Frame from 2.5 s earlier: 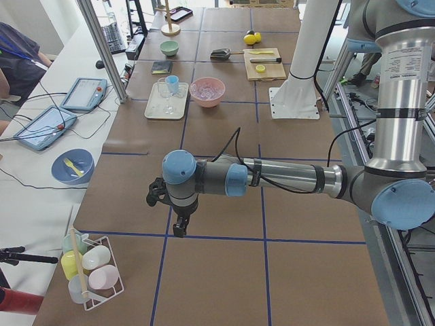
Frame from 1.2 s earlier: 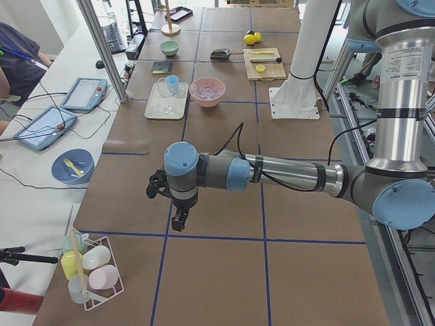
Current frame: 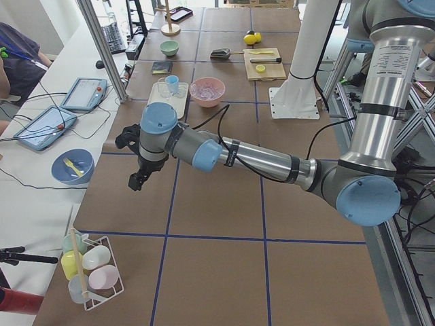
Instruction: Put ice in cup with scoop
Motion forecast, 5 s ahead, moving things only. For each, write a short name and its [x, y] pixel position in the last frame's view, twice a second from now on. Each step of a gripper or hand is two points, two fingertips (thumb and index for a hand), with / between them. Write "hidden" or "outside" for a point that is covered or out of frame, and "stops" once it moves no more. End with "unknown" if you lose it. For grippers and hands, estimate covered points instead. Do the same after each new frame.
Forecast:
person's hand: [3, 54]/[1, 50] [4, 55]/[2, 51] [5, 54]/[3, 50] [6, 55]/[5, 51] [8, 55]/[6, 52] [8, 55]/[7, 52] [9, 55]/[8, 52] [10, 55]/[9, 52] stops
robot's left gripper: [139, 188]/[157, 171] [134, 164]/[153, 150] [166, 134]/[184, 126] [186, 121]/[204, 117] [203, 119]/[219, 115] [212, 112]/[227, 109] [206, 111]/[221, 110] [197, 107]/[213, 107] stops
robot's right gripper: [228, 5]/outside [227, 6]/[225, 1] [227, 7]/[224, 2] [226, 8]/[223, 4] [226, 11]/[223, 7] [225, 17]/[224, 13] [226, 20]/[224, 16] [226, 22]/[225, 18] [229, 29]/[228, 24] [233, 42]/[233, 37] [236, 55]/[237, 49]

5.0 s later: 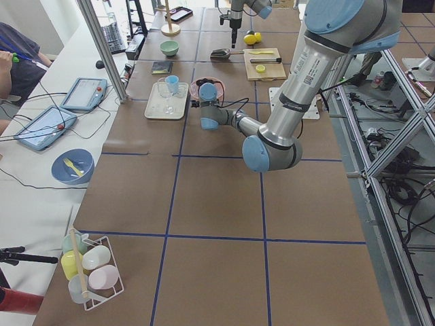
metal scoop: [223, 54] [223, 54] [223, 54] [223, 55] [224, 57] [225, 58] [224, 60] [222, 61] [220, 62] [219, 66] [218, 70]
person's hand: [13, 56]/[12, 53] [15, 57]/[14, 54] [18, 58]/[16, 54] [20, 58]/[18, 55] [22, 59]/[20, 56] [20, 58]/[18, 55] outside outside outside outside outside
robot's right gripper: [236, 55]/[237, 48] [237, 58]/[238, 52] [238, 58]/[239, 54] [240, 58]/[240, 56] [241, 58]/[241, 56] [242, 58]/[241, 56] [239, 54]/[237, 52] [238, 48]/[236, 46] [237, 52]/[235, 50] [236, 54]/[233, 52] [233, 59]/[231, 57]

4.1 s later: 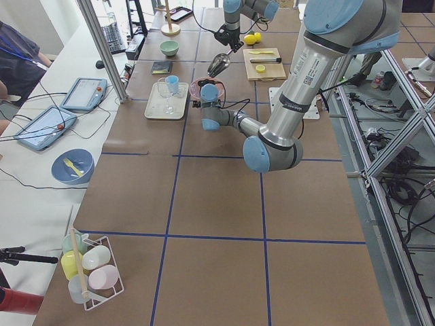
metal scoop: [220, 63] [219, 67] [218, 71] [217, 75] [215, 79] [213, 79] [211, 80] [208, 82] [203, 87] [204, 86] [204, 84]
robot's right gripper: [237, 53]/[234, 51] [235, 56]/[233, 54] [232, 60]/[230, 58] [233, 63]/[230, 61] [230, 68]/[228, 66] [229, 68]/[226, 65] [227, 66]/[225, 64] [225, 70]/[222, 68] [223, 75]/[220, 73] [222, 79]/[219, 77] [221, 82]/[219, 80]

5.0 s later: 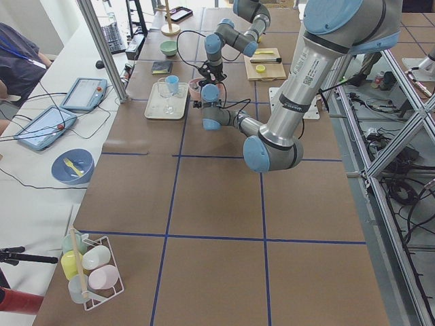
metal scoop: [205, 84] [203, 76] [201, 69] [200, 61] [190, 57] [181, 55] [173, 53] [174, 53] [176, 54] [178, 54] [180, 55]
robot's right gripper: [221, 82]/[219, 80] [221, 79]/[219, 78] [223, 70]/[221, 68] [219, 59]/[217, 56] [208, 49]/[205, 47] [197, 44]/[194, 42] [191, 38]/[188, 36] [192, 35]/[189, 33] [193, 36]/[190, 34] [195, 37]/[192, 35] [198, 37]/[195, 36]

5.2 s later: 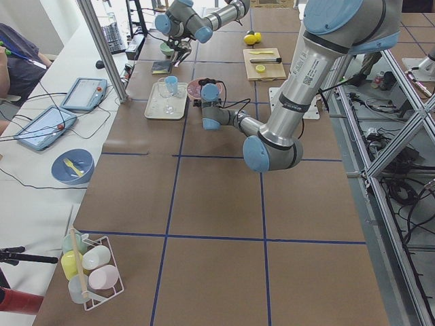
metal scoop: [181, 56] [178, 50] [175, 45] [180, 40] [192, 35] [204, 30] [212, 39] [218, 45] [219, 48] [219, 51] [219, 53]
person's hand: [5, 50]/[3, 44] [15, 57]/[15, 55] [24, 64]/[28, 67] [29, 67]/[34, 72] stops
robot's right gripper: [198, 37]/[196, 36] [197, 36]/[195, 34] [196, 35]/[193, 34] [196, 32]/[195, 30] [210, 29]/[210, 27] [223, 35]/[223, 33] [231, 46]/[231, 45] [237, 52]/[237, 50] [238, 54]/[239, 52] stops

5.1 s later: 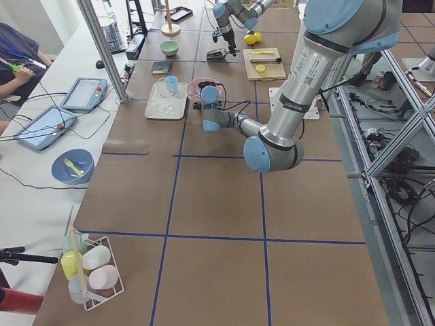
robot's left gripper: [199, 108]/[214, 108] [197, 108]/[212, 108] [189, 114]/[204, 113] [175, 126]/[191, 123] [148, 145]/[167, 142] [130, 186]/[149, 173] [153, 226]/[167, 205] [172, 235]/[181, 211] [179, 236]/[188, 212] [179, 232]/[188, 208] [177, 226]/[187, 203]
robot's right gripper: [237, 57]/[237, 50] [224, 50]/[224, 42] [214, 31]/[212, 24] [220, 11]/[217, 4] [228, 6]/[226, 1] stops

